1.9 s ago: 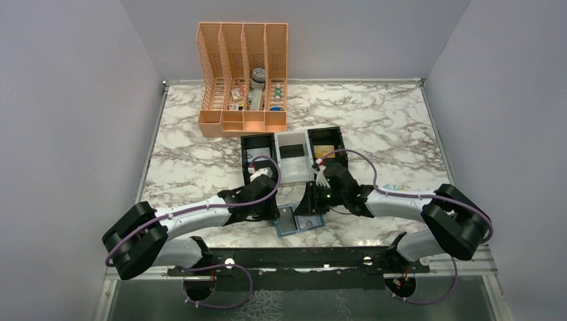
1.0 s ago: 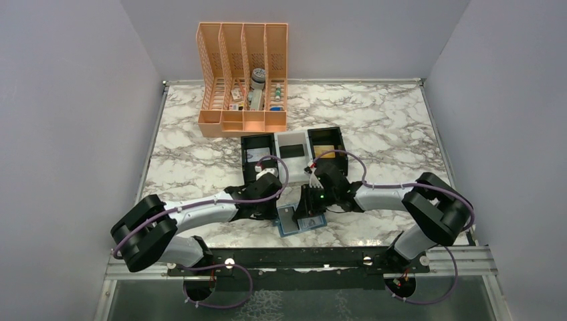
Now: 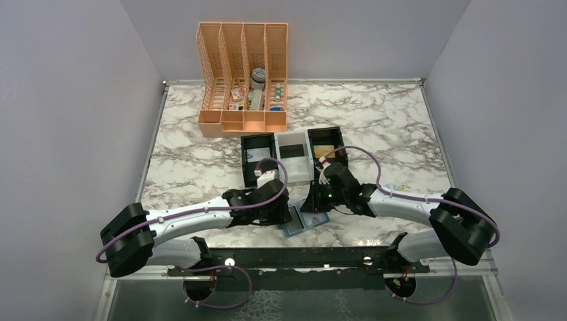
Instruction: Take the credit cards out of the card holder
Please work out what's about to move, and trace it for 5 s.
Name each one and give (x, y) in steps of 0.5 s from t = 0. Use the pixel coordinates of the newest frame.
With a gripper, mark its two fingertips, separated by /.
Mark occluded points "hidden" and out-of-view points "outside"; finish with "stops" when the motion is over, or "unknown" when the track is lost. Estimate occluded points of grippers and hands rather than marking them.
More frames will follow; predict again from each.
black credit card: (293, 221) (293, 223) (293, 223) (295, 221) (297, 220) (299, 219) (302, 221) (304, 222) stops
silver credit card: (314, 214) (313, 213) (313, 213) (316, 214) (319, 216) (322, 217) stops
robot's left gripper: (279, 220)/(291, 218) (275, 225)/(287, 222) (279, 225)/(284, 224) (284, 220)/(287, 219) (286, 218)/(288, 217) (286, 217)/(288, 217) (286, 217)/(288, 217) (282, 213)/(292, 213) (299, 213)/(310, 215) (297, 223)/(302, 225) (297, 223)/(301, 224)
robot's right gripper: (301, 210)/(305, 209) (301, 211)/(305, 211) (301, 215)/(304, 214) (303, 213)/(307, 212) (302, 214)/(306, 214) (305, 213)/(306, 213) (308, 213)/(309, 213) (310, 216)/(311, 216) stops

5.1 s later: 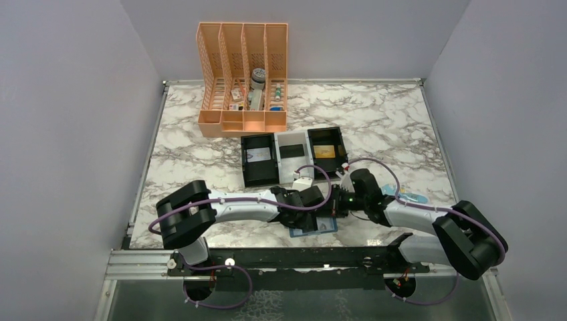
black credit card: (308, 220) (308, 220) (309, 219) (311, 218) (313, 215) (318, 204) (312, 183) (300, 162) (291, 154) hidden hidden
silver credit card: (323, 221) (323, 221) (323, 220) (323, 219) (322, 217) (318, 212) stops
robot's left gripper: (297, 223)/(301, 224) (297, 223)/(300, 224) (297, 223)/(300, 224) (297, 223)/(300, 224) (296, 222)/(299, 223) (285, 212)/(296, 214) (251, 188)/(275, 187) (209, 172)/(236, 165) (197, 171)/(225, 166) stops
robot's right gripper: (315, 213)/(316, 213) (311, 215)/(314, 216) (316, 214)/(316, 214) (312, 217)/(315, 218) (315, 215)/(316, 215) (321, 205)/(322, 206) (320, 191)/(321, 191) (302, 164)/(303, 163) (299, 152)/(300, 150) (292, 146)/(292, 145) (293, 150)/(294, 149)

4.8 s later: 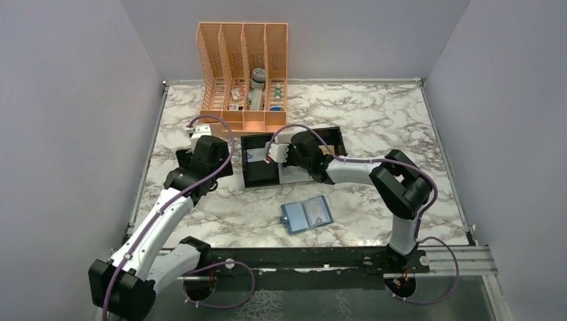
robot's left gripper: (194, 170)/(222, 164) (193, 170)/(221, 164) (193, 170)/(221, 164) (201, 168)/(229, 165) (258, 173)/(277, 173) (295, 197)/(313, 199) (300, 208)/(313, 206) (304, 212)/(313, 211) (302, 216)/(307, 214) (306, 215)/(307, 215) (298, 214)/(299, 213)
robot's right gripper: (292, 148)/(292, 146) (292, 149)/(292, 145) (293, 154)/(295, 144) (295, 150)/(311, 130) (313, 187)/(335, 182) (318, 191)/(335, 190) (321, 199)/(328, 199) (319, 208)/(323, 208) stops

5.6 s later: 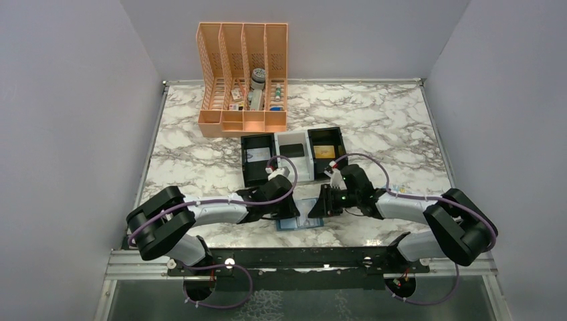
silver credit card: (307, 213) (304, 213) (301, 213) (301, 213) (293, 215) (290, 215) (291, 215) (292, 215) (293, 215) (292, 215) (286, 209)
robot's left gripper: (297, 214)/(299, 213) (295, 215)/(300, 214) (291, 217)/(295, 215) (294, 216)/(295, 215) (289, 217)/(289, 217) (284, 219)/(284, 219) (283, 219)/(285, 218) (287, 217)/(293, 215) (292, 217)/(295, 216) (290, 219)/(290, 219) (282, 215)/(282, 215)
robot's right gripper: (309, 214)/(312, 214) (307, 210)/(310, 211) (307, 210)/(310, 211) (307, 210)/(310, 211) (307, 210)/(310, 211) (307, 209)/(310, 209) (299, 213)/(304, 213) (298, 213)/(302, 214) (297, 214)/(301, 214) (297, 213)/(302, 213) (299, 211)/(304, 211)

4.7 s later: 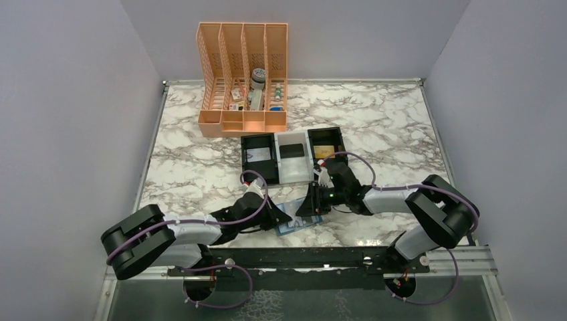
silver credit card: (291, 215) (283, 203) (274, 186) (274, 173) (282, 174) (285, 175) (285, 175) (284, 175) (279, 155) (266, 152) hidden
robot's left gripper: (290, 218)/(291, 217) (277, 213)/(277, 213) (272, 189)/(272, 189) (274, 179)/(274, 179) (280, 180)/(280, 180) (281, 181)/(281, 181) (282, 180)/(282, 180) (275, 180)/(284, 180) (221, 165)/(248, 160) (175, 174)/(202, 162) (172, 173)/(198, 160)
robot's right gripper: (298, 213)/(302, 213) (300, 208)/(306, 208) (304, 183)/(314, 183) (306, 179)/(311, 178) (293, 178)/(294, 177) (290, 176)/(289, 176) (288, 176)/(288, 176) (287, 176)/(287, 176) (290, 152)/(291, 151) (268, 153)/(269, 152) (260, 148)/(261, 146)

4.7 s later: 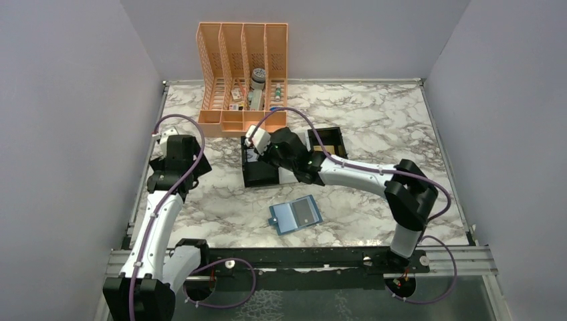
robot's left gripper: (174, 178)/(200, 165) (171, 173)/(198, 159) (168, 172)/(194, 157) (166, 172)/(192, 157) (168, 171)/(194, 156) (170, 170)/(196, 156) (191, 165)/(216, 156) (243, 177)/(263, 175) (257, 208)/(277, 207) (264, 215)/(276, 215) (268, 218)/(274, 218)
robot's right gripper: (263, 152)/(263, 151) (262, 150)/(262, 149) (261, 149)/(262, 147) (263, 154)/(263, 151) (262, 160)/(264, 152) (258, 145)/(262, 141) (294, 169)/(298, 167) (311, 201)/(317, 200) (308, 209)/(314, 208) (308, 212)/(313, 212) (305, 213)/(309, 212)

